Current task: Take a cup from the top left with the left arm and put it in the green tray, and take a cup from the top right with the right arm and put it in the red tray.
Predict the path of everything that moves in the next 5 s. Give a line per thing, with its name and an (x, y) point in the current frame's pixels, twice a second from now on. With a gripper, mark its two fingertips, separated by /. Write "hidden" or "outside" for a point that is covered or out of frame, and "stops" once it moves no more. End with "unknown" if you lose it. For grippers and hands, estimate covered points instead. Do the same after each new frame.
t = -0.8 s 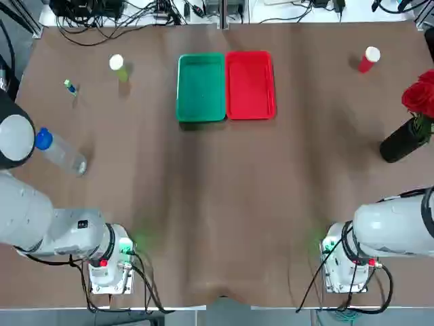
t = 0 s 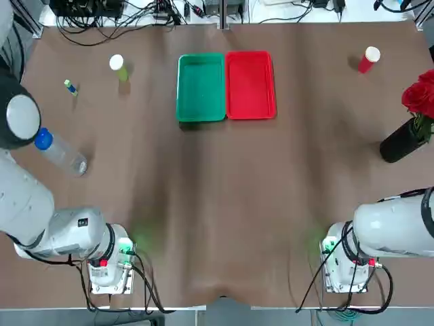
light green cup: (119, 68) (119, 68) (119, 68) (118, 68) (117, 67) (116, 67) (133, 68) (162, 71) (184, 75) (191, 81) (192, 83)
red cup: (369, 59) (369, 59) (369, 59) (369, 59) (369, 59) (369, 59) (365, 53) (358, 42) (338, 36) (300, 42) (269, 60)
left gripper: outside outside outside (112, 57)/(126, 54) (115, 60)/(124, 58) (117, 64)/(123, 62) (135, 66)/(139, 65) (164, 68)/(168, 66) (186, 72)/(190, 70) (190, 76)/(198, 74) (184, 65)/(200, 59)
right gripper: (375, 10)/(401, 10) (368, 25)/(391, 24) (360, 39)/(380, 39) (357, 49)/(372, 50) (359, 53)/(369, 53) (361, 56)/(367, 57) (358, 49)/(363, 50) (353, 35)/(358, 36) (334, 25)/(339, 27) (296, 31)/(300, 32) (263, 51)/(268, 53)

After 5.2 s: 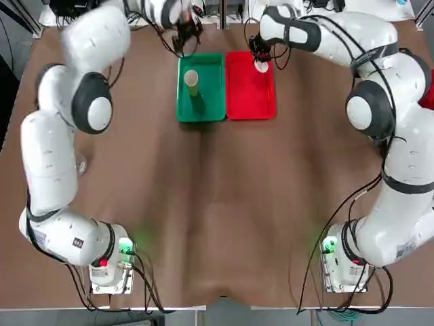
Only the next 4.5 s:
red cup: (259, 69) (259, 77) (256, 80) (254, 79) stops
right gripper: (254, 62)/(258, 64) (254, 69)/(258, 71) (250, 69)/(256, 75) (265, 43)/(275, 51) (277, 22)/(290, 32) outside outside outside outside (367, 8)/(393, 7)

